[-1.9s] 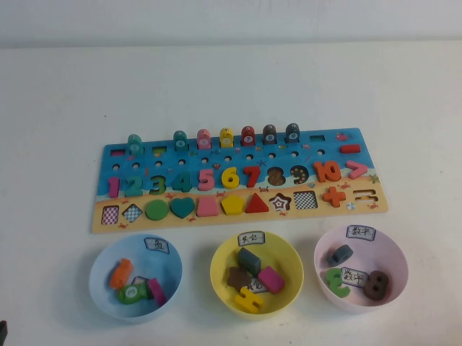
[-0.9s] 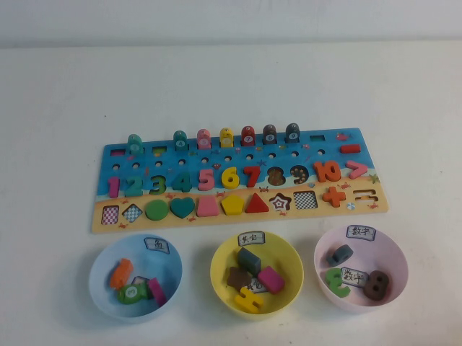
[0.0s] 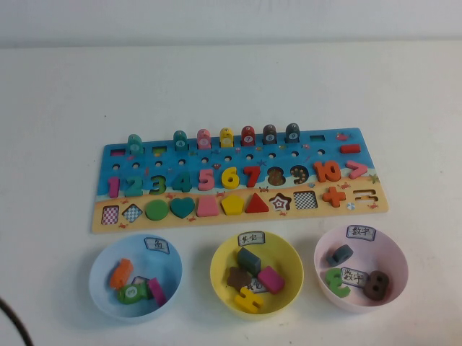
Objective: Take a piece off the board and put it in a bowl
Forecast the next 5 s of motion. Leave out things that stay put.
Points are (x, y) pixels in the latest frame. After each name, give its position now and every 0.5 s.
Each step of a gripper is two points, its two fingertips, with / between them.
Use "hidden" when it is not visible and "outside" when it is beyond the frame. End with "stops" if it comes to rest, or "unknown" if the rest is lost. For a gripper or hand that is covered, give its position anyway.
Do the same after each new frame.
blue and tan puzzle board: (238, 180) (238, 180) (238, 180) (238, 180) (238, 180) (238, 180) (239, 181) (241, 184) (242, 185) (243, 187) (247, 192)
robot's left gripper: outside (9, 182)/(9, 182) (109, 146)/(109, 146) (114, 178)/(119, 179) (89, 178)/(110, 181) (101, 190)/(119, 191) (111, 192)/(116, 192) (113, 193)/(118, 193) (114, 193)/(119, 193) (114, 193)/(119, 193) (118, 193)/(122, 194)

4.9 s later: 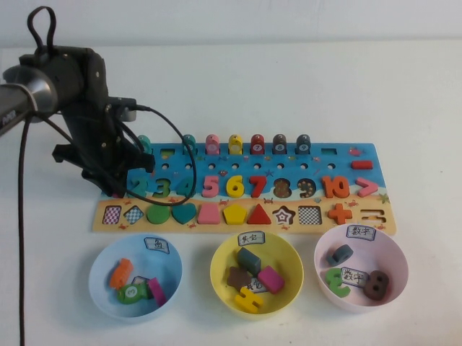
magenta number 1 piece: (118, 187) (124, 187) (126, 185) (126, 180) (113, 160) (194, 133) (325, 194) (359, 247) (365, 261) (369, 266) (367, 266)
blue and tan puzzle board: (244, 189) (250, 196) stops
robot's left gripper: (115, 193)/(120, 194) (120, 194)/(125, 194) (122, 189)/(126, 190) (122, 183)/(127, 183) (109, 163)/(114, 164) (165, 133)/(169, 135) (312, 214)/(315, 219) (356, 264)/(358, 268) (339, 252)/(348, 272) (323, 205)/(325, 207) (223, 168)/(223, 169)

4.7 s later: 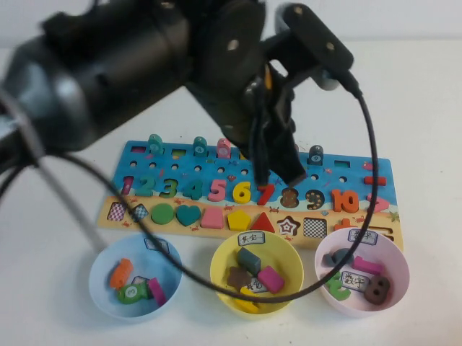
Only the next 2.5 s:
robot's left gripper: (273, 148)/(273, 149) (174, 209)/(174, 210) (121, 277)/(121, 277) (85, 251)/(85, 252) outside outside

